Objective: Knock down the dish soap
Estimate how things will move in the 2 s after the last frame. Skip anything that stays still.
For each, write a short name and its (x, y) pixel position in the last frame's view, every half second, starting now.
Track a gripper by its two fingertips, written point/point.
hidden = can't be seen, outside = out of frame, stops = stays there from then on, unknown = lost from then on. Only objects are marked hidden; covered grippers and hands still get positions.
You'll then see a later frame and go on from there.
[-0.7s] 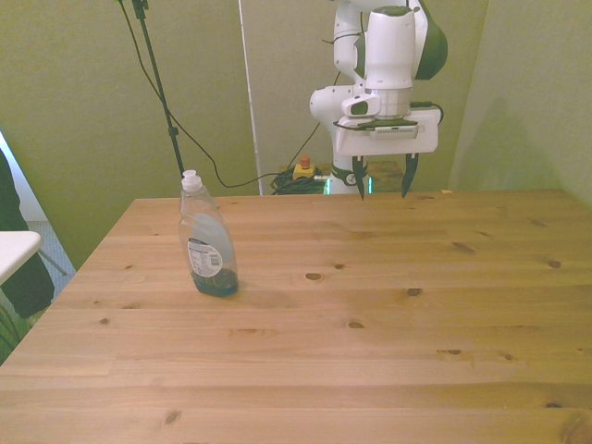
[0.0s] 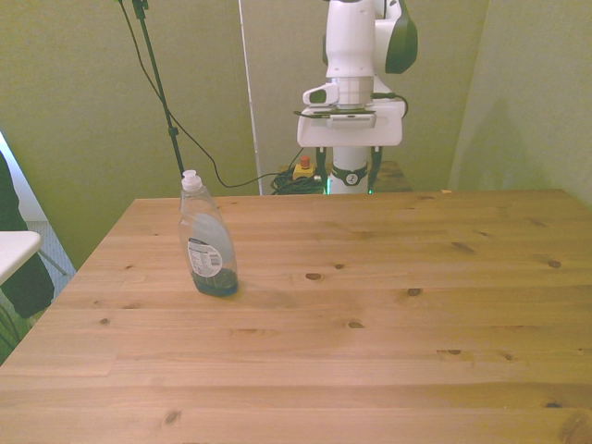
clear dish soap bottle: (207, 241) (207, 241) (207, 241) (207, 241) (192, 259)
robot gripper: (326, 193)/(368, 192) (268, 201)/(292, 203) (235, 214)/(244, 215) (216, 217)/(220, 217) (201, 243)/(204, 243)

